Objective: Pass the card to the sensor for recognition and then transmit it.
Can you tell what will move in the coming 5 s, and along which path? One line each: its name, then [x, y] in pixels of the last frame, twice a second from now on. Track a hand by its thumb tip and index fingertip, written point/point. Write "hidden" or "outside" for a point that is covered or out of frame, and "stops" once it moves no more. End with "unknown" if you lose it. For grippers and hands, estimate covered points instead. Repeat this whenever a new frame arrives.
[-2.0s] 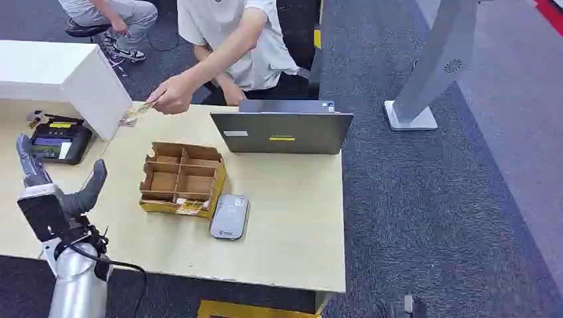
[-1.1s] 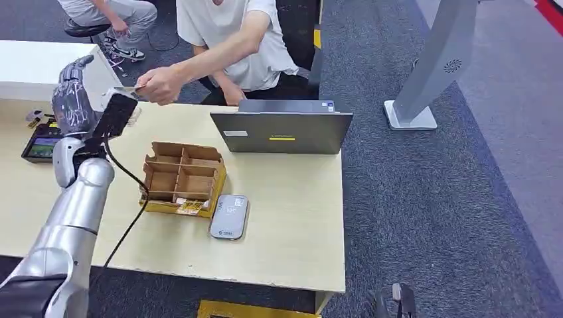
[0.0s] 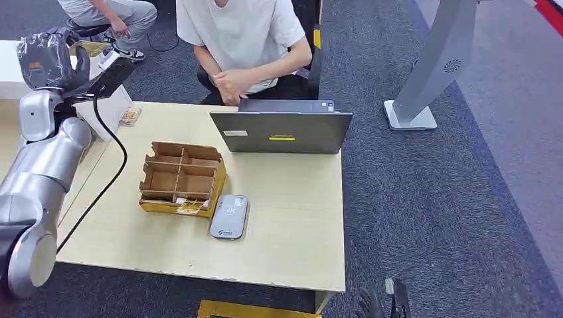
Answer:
yellow card: [91, 48] [133, 67] [186, 113] [204, 150] [218, 173] [231, 191] [233, 202] [225, 171] [201, 110] [164, 73] [128, 37]
left robot hand: [81, 48]/[72, 37] [124, 67]/[121, 54] [177, 114]/[178, 105] [194, 149]/[197, 140] [212, 172]/[216, 162] [224, 190]/[228, 179] [226, 200]/[230, 189] [216, 170]/[220, 160] [190, 111]/[193, 100] [155, 74]/[155, 59] [120, 37]/[118, 18]
human hand on the right: [214, 76]/[217, 88] [246, 83]/[245, 90] [248, 80]/[246, 87] [247, 79]/[246, 86] [248, 80]/[247, 87] [247, 78]/[244, 85] [247, 83]/[244, 90] [242, 81]/[240, 89] [218, 68]/[217, 77] [177, 48]/[173, 59] [135, 29]/[130, 40]
human hand on the left: [244, 97]/[237, 105] [251, 90]/[249, 98] [252, 87]/[251, 97] [252, 86]/[250, 96] [252, 87]/[250, 96] [247, 77]/[251, 93] [249, 77]/[257, 96] [249, 84]/[251, 98] [245, 92]/[241, 100] [243, 95]/[238, 102] [241, 97]/[236, 105]

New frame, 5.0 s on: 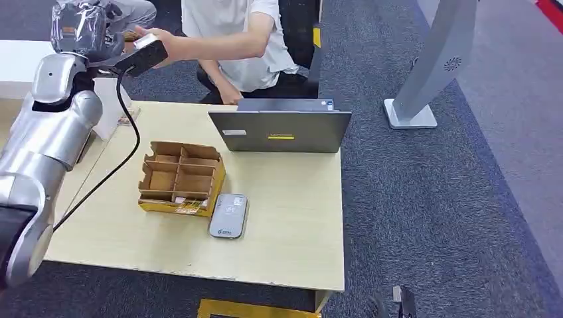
yellow card: [128, 37] [175, 90] [204, 121] stops
left robot hand: [120, 37]/[118, 18] [153, 103]/[150, 61] [180, 179]/[183, 129] [186, 217]/[193, 168] [198, 230]/[204, 182] [200, 229]/[204, 182] [193, 224]/[195, 178] [185, 221]/[185, 176] [177, 217]/[175, 173] stops
human hand on the right: [135, 29]/[130, 40] [177, 83]/[173, 93] [201, 98]/[196, 105] [213, 62]/[209, 71] [208, 37]/[203, 43] [218, 8]/[210, 12] [219, 2]/[210, 6] [215, 13]/[207, 16] [212, 31]/[205, 34] [204, 42]/[197, 47] [202, 44]/[195, 47]
human hand on the left: [241, 97]/[236, 105] [240, 95]/[236, 103] [243, 94]/[238, 102] [251, 92]/[247, 100] [245, 97]/[240, 105] [244, 100]/[239, 108] [244, 101]/[239, 108] [244, 100]/[239, 107] [244, 100]/[239, 107] [254, 96]/[248, 104] [253, 85]/[249, 92]

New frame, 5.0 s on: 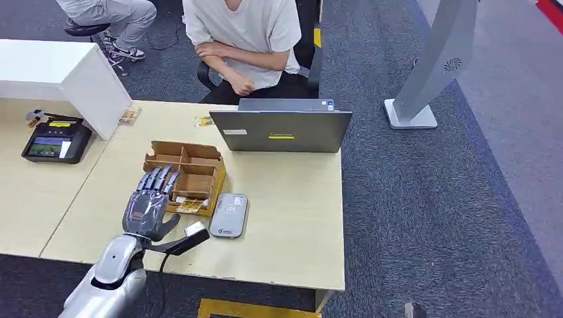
left robot hand: [178, 216]/[177, 173] [177, 216]/[178, 174] [177, 218]/[178, 175] [177, 215]/[180, 172] [178, 213]/[182, 170] [180, 213]/[184, 170] [182, 214]/[186, 170] [184, 214]/[188, 169] [185, 212]/[189, 168] [184, 208]/[187, 173] [182, 203]/[185, 182]
human hand on the right: [202, 44]/[195, 47] [202, 44]/[195, 47] [202, 45]/[196, 48] [202, 45]/[196, 48] [202, 45]/[196, 48] [202, 45]/[196, 48] [202, 45]/[196, 48] [202, 45]/[196, 48] [202, 45]/[196, 48] [201, 48]/[195, 53] [198, 52]/[194, 61]

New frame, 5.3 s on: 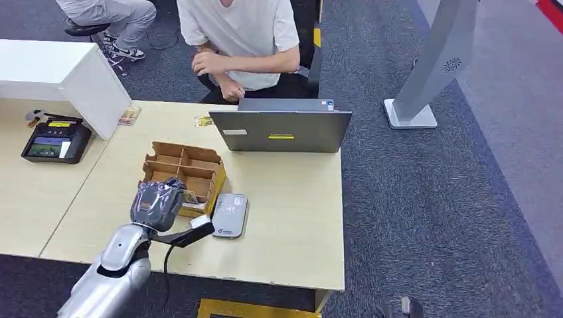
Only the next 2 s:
yellow card: [186, 197] [179, 180] [171, 147] [154, 90] [139, 56]
left robot hand: [180, 199]/[183, 187] [173, 181]/[176, 166] [164, 148]/[166, 131] [145, 91]/[146, 74] [132, 58]/[133, 43]
human hand on the right: [197, 55]/[193, 66] [190, 111]/[178, 124] [185, 113]/[162, 127] [172, 89]/[150, 102] [149, 49]/[137, 69]

